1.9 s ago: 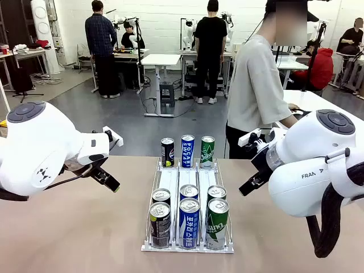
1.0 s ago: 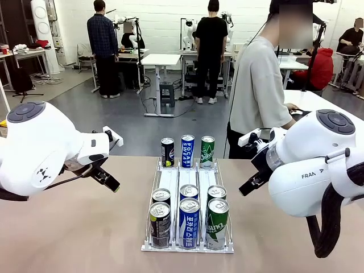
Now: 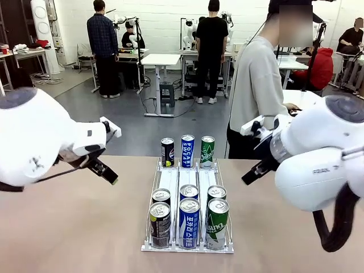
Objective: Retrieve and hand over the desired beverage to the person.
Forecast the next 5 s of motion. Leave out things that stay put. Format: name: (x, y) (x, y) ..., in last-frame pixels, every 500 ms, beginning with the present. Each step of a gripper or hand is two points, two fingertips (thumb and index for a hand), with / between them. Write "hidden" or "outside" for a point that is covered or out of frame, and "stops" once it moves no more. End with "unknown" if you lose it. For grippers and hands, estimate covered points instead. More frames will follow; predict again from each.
black serving tray: (319, 124) (319, 124) (319, 124) (319, 124) (319, 124) (317, 120) (309, 114) (290, 109) (266, 110) (241, 109) (216, 108)
hand on the left: outside (327, 133)/(331, 137) (327, 133)/(331, 137) (327, 133)/(331, 137) (326, 133)/(330, 137) (323, 127)/(328, 132) (310, 120)/(314, 125) (277, 112)/(280, 117) (236, 106)/(236, 112) (204, 102)/(204, 109) (179, 100)/(178, 106)
hand on the right: (295, 109)/(299, 109) (295, 108)/(300, 109) (295, 108)/(300, 109) (295, 108)/(300, 109) (295, 108)/(299, 109) (294, 106)/(299, 106) (291, 101)/(298, 100) (287, 97)/(294, 97) (281, 102)/(289, 104) (268, 104)/(275, 108) (250, 104)/(255, 109)
robot's left gripper: (114, 180)/(95, 167) (88, 120)/(69, 109) (84, 103)/(65, 91) (83, 105)/(73, 99) (12, 90)/(23, 94) outside outside stops
robot's right gripper: (265, 166)/(245, 179) (298, 105)/(271, 123) (298, 88)/(271, 108) (298, 99)/(275, 111) (354, 104)/(341, 98) outside outside stops

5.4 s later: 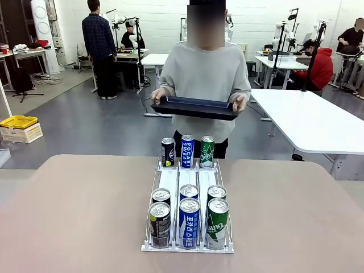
black serving tray: (195, 107) (189, 107) (184, 107) (186, 108) (188, 109) (189, 110) (188, 111) stops
green Chilsung Cider can: (208, 152) (208, 152) (208, 152) (208, 152) (208, 152) (208, 152) (208, 149) (208, 145) (210, 113) (211, 89) (210, 101)
hand on the left: (159, 99)/(158, 104) (150, 99)/(149, 105) (143, 99)/(143, 105) (144, 100)/(144, 107) (148, 101)/(148, 107) (149, 102)/(149, 108) (149, 103)/(149, 109) stops
hand on the right: (236, 104)/(239, 110) (230, 102)/(234, 109) (226, 101)/(230, 107) (226, 102)/(231, 108) (231, 103)/(236, 111) (215, 118)/(229, 127) (203, 129)/(220, 136) (202, 131)/(217, 136) (203, 97)/(220, 103) (205, 72)/(222, 77) (203, 84)/(220, 90)

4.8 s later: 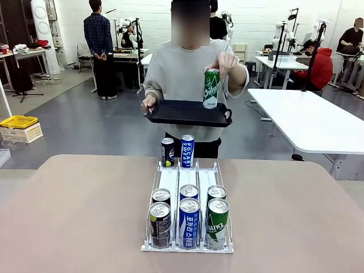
green Chilsung Cider can: (211, 89) (208, 120) (206, 144) (206, 152) stops
hand on the right: (205, 71)/(222, 77) (202, 104)/(218, 109) (199, 127)/(216, 133) (205, 130)/(220, 139) (227, 110)/(233, 124) (224, 109)/(227, 116) (225, 107)/(229, 114) (226, 105)/(231, 112) (229, 103)/(234, 110) outside outside
robot's right gripper: outside outside outside outside outside outside/(355, 107) (310, 141)/(277, 141) (297, 148)/(263, 149) (297, 148)/(263, 149) (286, 161)/(252, 160) (250, 184)/(215, 181)

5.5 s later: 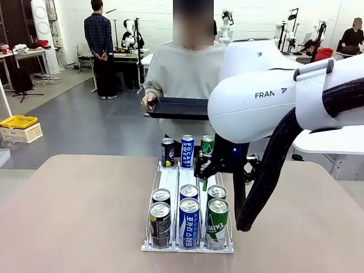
green Chilsung Cider can: (217, 224) (217, 224) (217, 224) (217, 224) (217, 224) (217, 224) (217, 224) (217, 224) (218, 224) (218, 224) (222, 192)
green Chilsung Cider can: (216, 209) (216, 209) (216, 209) (216, 209) (216, 209) (216, 209) (216, 209) (216, 209) (216, 209) (216, 209) (217, 224)
robot's right gripper: (239, 193)/(205, 190) (240, 192)/(205, 189) (242, 200)/(206, 197) (242, 212)/(206, 210) (241, 217)/(207, 214) (238, 216)/(204, 212) (238, 215)/(204, 212) (226, 218)/(213, 217) (220, 217)/(217, 217) (229, 217)/(208, 215) (236, 179)/(211, 178)

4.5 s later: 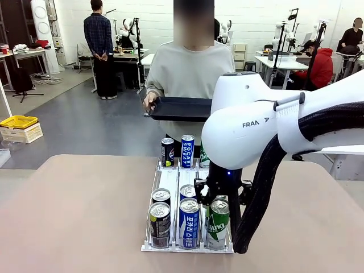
black serving tray: (191, 110) (191, 110) (189, 109) (189, 110) (190, 114) (189, 130) (184, 136) (183, 135) (185, 133) stops
green Chilsung Cider can: (218, 224) (222, 192) (217, 132) (215, 130) (214, 129) (214, 129) (214, 127) (220, 114) (225, 98) (221, 104) (222, 102)
green Chilsung Cider can: (216, 209) (217, 224) stops
hand on the left: (151, 101)/(151, 109) (150, 101)/(151, 109) (149, 99)/(149, 106) (145, 99)/(145, 107) (143, 102)/(141, 111) (140, 112)/(134, 126) (135, 118)/(127, 130) (134, 119)/(126, 131) (135, 117)/(128, 129) (136, 113)/(131, 126) (136, 112)/(130, 126)
hand on the right: outside outside (229, 101)/(233, 109) (232, 104)/(235, 112) (235, 107)/(238, 119) (238, 115)/(244, 133) (237, 119)/(242, 138) (237, 120)/(241, 137) (239, 119)/(243, 135) stops
robot's right gripper: (229, 217)/(208, 215) (236, 179)/(211, 178) (232, 119)/(203, 118) (228, 116)/(200, 115) (228, 116)/(200, 115) (228, 116)/(200, 115) (228, 116)/(200, 115) (236, 101)/(211, 99) (236, 84)/(216, 81) (232, 96)/(214, 92) (233, 94)/(214, 91)

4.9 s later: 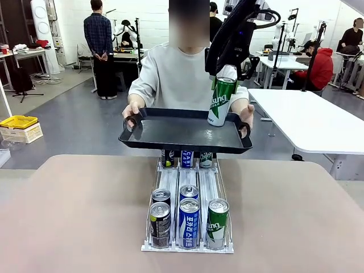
black serving tray: (185, 131) (186, 131) (187, 131) (187, 132) (187, 133) (187, 130) (186, 119) (186, 108) (186, 109) (187, 113) (187, 113)
green Chilsung Cider can: (221, 102) (225, 105) (222, 113) (219, 117) (219, 120) (218, 116) (214, 106) (210, 97) (208, 99) (208, 103) (209, 103)
hand on the left: (136, 112)/(130, 126) (136, 114)/(130, 126) (134, 116)/(130, 127) (133, 117)/(131, 127) (134, 118)/(132, 128) (134, 116)/(133, 125) (138, 108)/(137, 116) (142, 99)/(142, 107) (147, 101)/(147, 108) (149, 104)/(148, 112) (147, 105)/(146, 112)
hand on the right: (239, 116)/(244, 133) (240, 117)/(244, 134) (241, 117)/(245, 134) (240, 117)/(244, 134) (240, 117)/(244, 136) (239, 115)/(242, 132) (234, 108)/(238, 121) (230, 101)/(234, 111) (226, 103)/(229, 111) (225, 107)/(227, 115) (225, 107)/(227, 116)
robot's right gripper: (233, 94)/(214, 91) (236, 97)/(217, 95) (231, 105)/(214, 104) (228, 109)/(211, 108) (234, 104)/(206, 102) (234, 104)/(206, 102) (247, 63)/(212, 58) (283, 89)/(244, 83) (283, 117)/(245, 111) stops

